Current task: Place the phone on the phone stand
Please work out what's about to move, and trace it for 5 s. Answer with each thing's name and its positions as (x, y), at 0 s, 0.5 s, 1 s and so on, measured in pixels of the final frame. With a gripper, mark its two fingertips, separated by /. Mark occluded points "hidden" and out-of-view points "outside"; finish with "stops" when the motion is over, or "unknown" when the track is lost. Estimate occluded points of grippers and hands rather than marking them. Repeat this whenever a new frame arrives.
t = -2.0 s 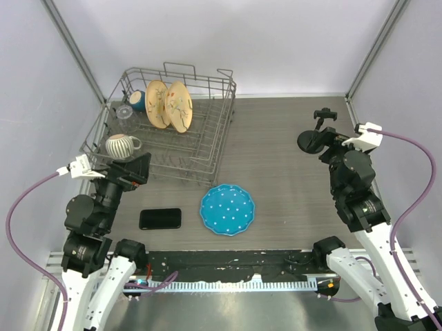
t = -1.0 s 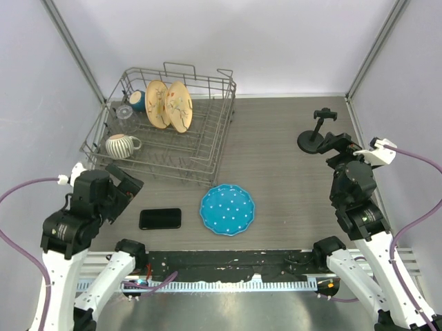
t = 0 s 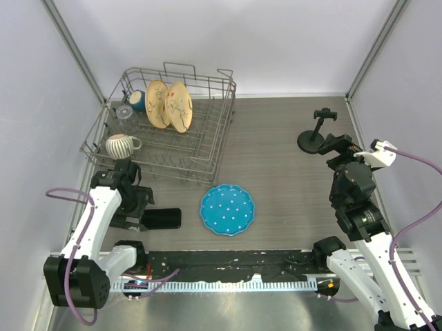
black phone: (160, 219) (160, 219) (160, 219) (160, 219) (160, 219) (158, 219) (143, 209) (122, 159) (180, 118) (240, 108) (253, 107)
robot's left gripper: (145, 229)/(151, 204) (154, 226)/(158, 202) (160, 228)/(162, 205) (161, 232)/(163, 209) (161, 231)/(163, 209) (162, 228)/(162, 210) (145, 220)/(145, 200) (107, 170)/(114, 150) (190, 126)/(206, 120) (233, 111)/(251, 110) (249, 109)/(265, 108)
robot's right gripper: (330, 135)/(353, 151) (329, 135)/(352, 152) (329, 136)/(352, 151) (329, 135)/(352, 151) (329, 135)/(352, 151) (329, 135)/(352, 151) (329, 135)/(352, 151) (315, 135)/(340, 147) (268, 150)/(289, 148) (258, 152)/(276, 144) (268, 135)/(286, 131)

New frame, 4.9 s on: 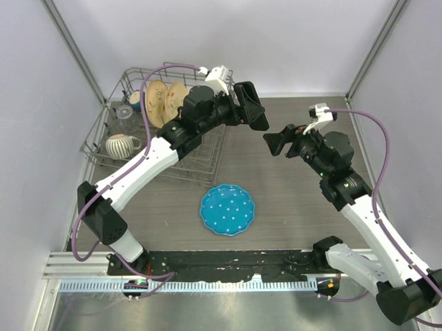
black phone: (251, 106) (267, 118) (274, 123) (273, 126) (264, 130) (259, 133) (255, 137) (256, 140) (257, 141) (257, 141) (241, 126)
robot's left gripper: (246, 109)/(263, 108) (264, 122)/(280, 122) (269, 126)/(286, 127) (251, 109)/(257, 116) (249, 116)/(244, 125) (241, 107)/(243, 118) (256, 124)/(251, 130) (259, 129)/(254, 134) (262, 129)/(260, 131) (263, 128)/(262, 129) (246, 112)/(247, 113)
robot's right gripper: (266, 135)/(284, 131) (271, 132)/(285, 128) (274, 135)/(276, 134) (282, 136)/(284, 135) (259, 143)/(260, 141) (257, 147)/(259, 145) (255, 150)/(256, 148) (256, 153)/(257, 151) (258, 154)/(260, 151) (258, 154)/(259, 152) (268, 142)/(286, 138)

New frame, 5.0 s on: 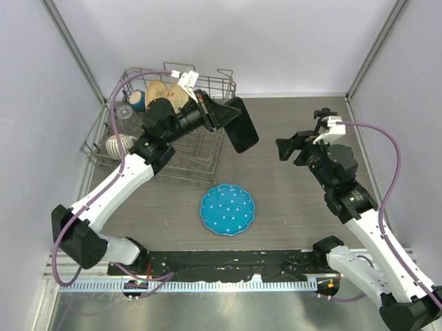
black phone: (239, 125) (236, 128) (238, 130) (240, 132) (241, 132) (242, 132) (242, 134) (219, 137) (222, 143) (225, 146) (233, 149)
black phone stand: (316, 132) (316, 132) (316, 131) (316, 130) (293, 143) (272, 155) stops
robot's left gripper: (239, 109)/(241, 110) (236, 112)/(238, 113) (240, 115)/(242, 116) (241, 116)/(243, 117) (242, 117)/(243, 118) (243, 117)/(245, 118) (244, 119)/(246, 120) (222, 123)/(224, 125) (226, 130)/(228, 133) (231, 133)/(233, 136) (239, 138)/(241, 140)
robot's right gripper: (278, 140)/(299, 140) (311, 124)/(327, 132) (311, 119)/(323, 124) (310, 116)/(311, 116) (284, 132)/(285, 132) (266, 146)/(267, 146) (264, 158)/(278, 155) (288, 154)/(302, 155) (288, 149)/(297, 149) (283, 143)/(290, 142) (287, 141)/(288, 141)

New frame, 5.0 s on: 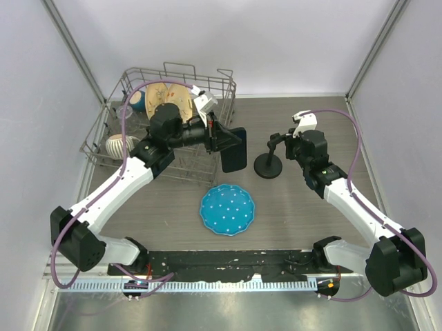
black phone: (233, 150) (259, 134) (267, 132) (271, 135) (274, 137) (274, 139) (273, 142) (272, 143) (271, 143) (271, 144) (278, 146)
robot's left gripper: (241, 138)/(242, 140) (273, 128)/(273, 131) (279, 128)/(278, 131) (280, 124)/(280, 127) (281, 126)/(282, 128) (281, 128)/(281, 131) (280, 131)/(280, 134) stops
robot's right gripper: (286, 141)/(289, 141) (282, 142)/(290, 141) (297, 129)/(309, 134) (292, 134)/(296, 145) (294, 143)/(299, 146) (292, 148)/(299, 146) (289, 145)/(296, 141) (286, 144)/(294, 139) (285, 143)/(292, 138) (284, 139)/(291, 135) (285, 137)/(286, 136)

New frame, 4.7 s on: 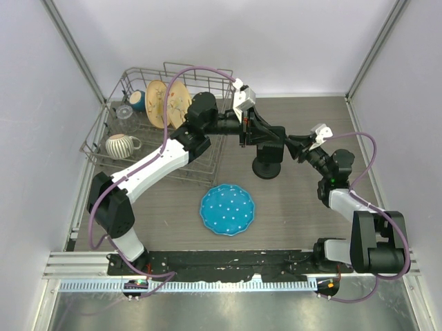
black phone: (271, 144) (284, 147) (292, 151) (289, 150) (288, 150) (285, 148) (283, 148) (284, 147) (290, 138) (285, 137) (283, 139)
black phone stand: (269, 158) (269, 159) (269, 159) (268, 160) (267, 160) (267, 159) (267, 159) (272, 160) (278, 158) (274, 157) (273, 162)
robot's left gripper: (278, 134)/(279, 137) (289, 137)/(288, 140) (299, 147)/(297, 149) (292, 140)/(290, 143) (297, 145)/(295, 147) (295, 137)/(293, 140) (290, 138)/(289, 140) (297, 130)/(298, 133) (297, 124)/(299, 127) (297, 125)/(299, 128) (291, 126)/(292, 129)
robot's right gripper: (285, 139)/(289, 135) (285, 137)/(285, 136) (282, 136)/(283, 136) (282, 137)/(282, 136) (281, 137)/(282, 137) (281, 137)/(282, 137) (285, 139)/(286, 139) (301, 146)/(302, 146) (301, 141)/(302, 142) (299, 143)/(301, 143) (295, 145)/(312, 147)

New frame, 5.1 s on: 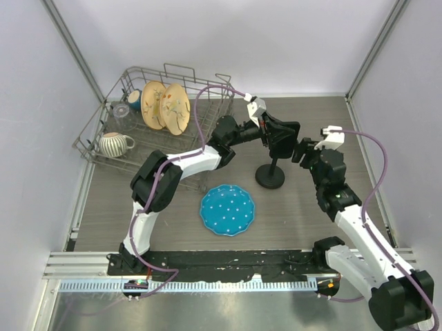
black phone: (284, 140) (279, 134) (274, 128) stops
black phone stand: (274, 165) (270, 156) (267, 148) stops
robot's left gripper: (291, 126)/(293, 129) (281, 116)/(282, 118) (281, 116)/(282, 119) (278, 117)/(284, 127) (277, 118)/(285, 133) (264, 88)/(271, 104) (256, 87)/(263, 108) (255, 92)/(263, 112) stops
robot's right gripper: (298, 145)/(315, 147) (294, 141)/(309, 139) (294, 139)/(309, 139) (288, 139)/(303, 138) (283, 140)/(301, 139) (271, 135)/(291, 133) (268, 129)/(291, 127) (266, 128)/(289, 125) (263, 124)/(286, 122) stops

